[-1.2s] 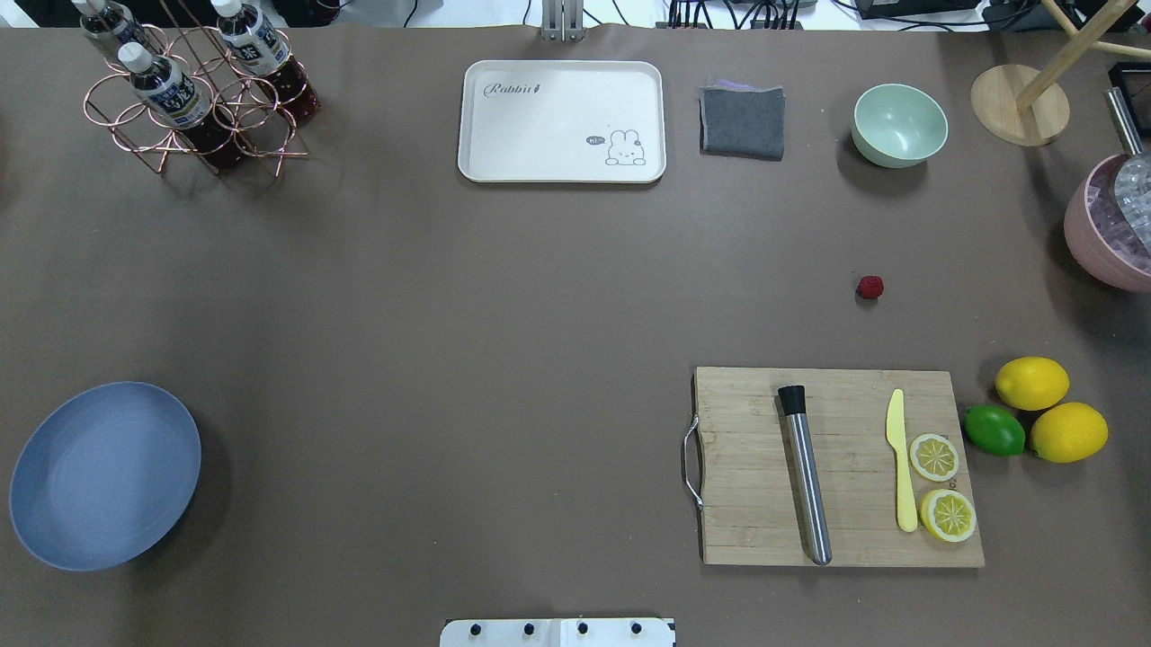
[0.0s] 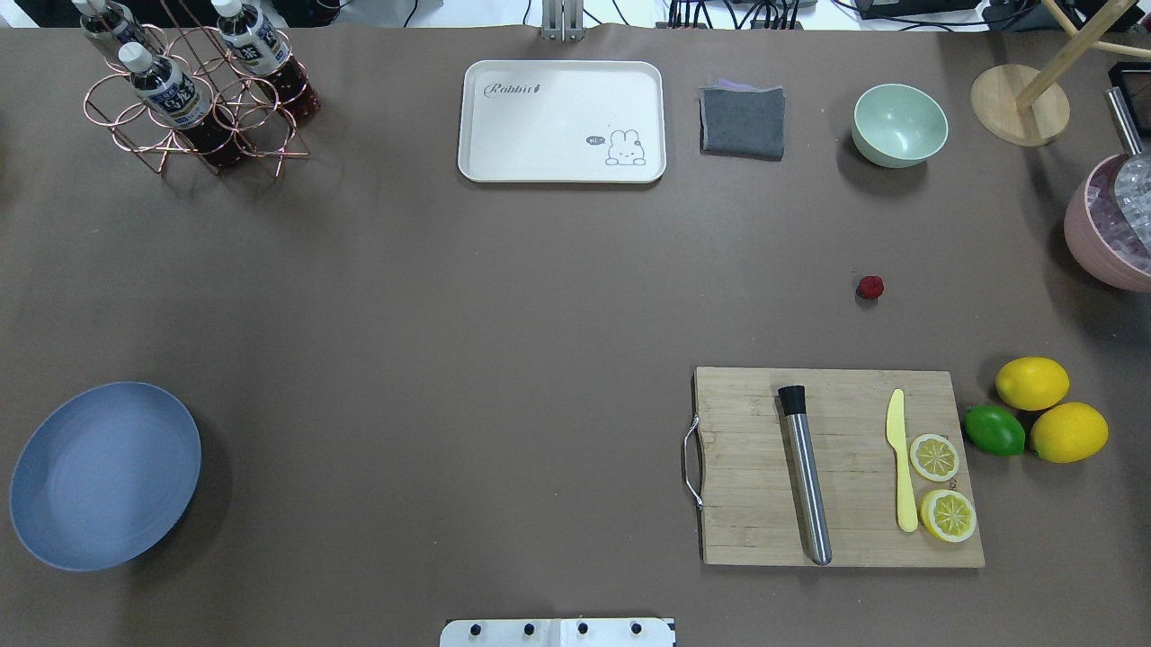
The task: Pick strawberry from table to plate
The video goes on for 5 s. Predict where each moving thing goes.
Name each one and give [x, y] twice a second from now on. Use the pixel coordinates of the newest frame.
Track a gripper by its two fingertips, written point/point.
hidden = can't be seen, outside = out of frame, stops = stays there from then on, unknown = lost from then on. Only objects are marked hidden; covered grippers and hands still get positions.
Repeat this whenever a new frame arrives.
blue plate: [104, 476] [104, 476] [104, 476] [104, 476] [104, 476] [104, 476] [149, 447] [233, 412] [361, 386] [489, 360] [585, 344]
robot's left gripper: outside outside outside outside [2, 390]/[55, 394] [43, 416]/[86, 421] [69, 430]/[75, 431] [154, 390]/[156, 390] [315, 321]/[317, 320] [457, 346]/[459, 345] [498, 366]/[500, 365]
robot's right gripper: outside outside outside outside [1145, 245]/outside [1108, 236]/outside [1098, 226]/outside [1054, 204]/[1116, 198] [922, 223]/[986, 218] [880, 261]/[942, 252] [856, 284]/[915, 274]

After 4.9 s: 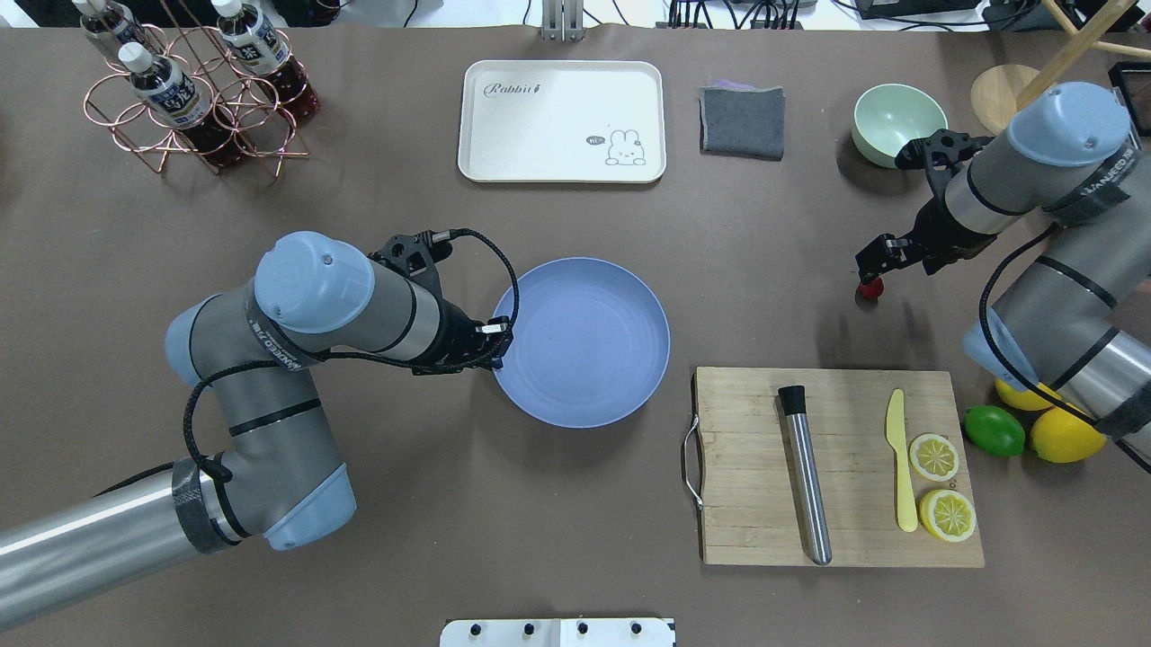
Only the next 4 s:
blue plate: [581, 341] [597, 352] [608, 359] stops
red strawberry: [870, 288] [870, 288] [847, 279] [756, 273] [640, 329] [602, 368] stops
robot's left gripper: [494, 362]/[496, 361] [512, 372]/[515, 372] [501, 373]/[529, 364] [407, 327]/[463, 311] [301, 283]/[357, 275] [281, 276]/[338, 267] [252, 264]/[309, 256] [85, 242]/[142, 246] outside
robot's right gripper: [863, 279]/[923, 269] [848, 290]/[901, 280] [853, 286]/[873, 282] [745, 269]/[767, 268] [613, 343]/[636, 342] [590, 371]/[622, 368] [609, 331]/[674, 330] [832, 263]/[895, 256] [1095, 254]/outside

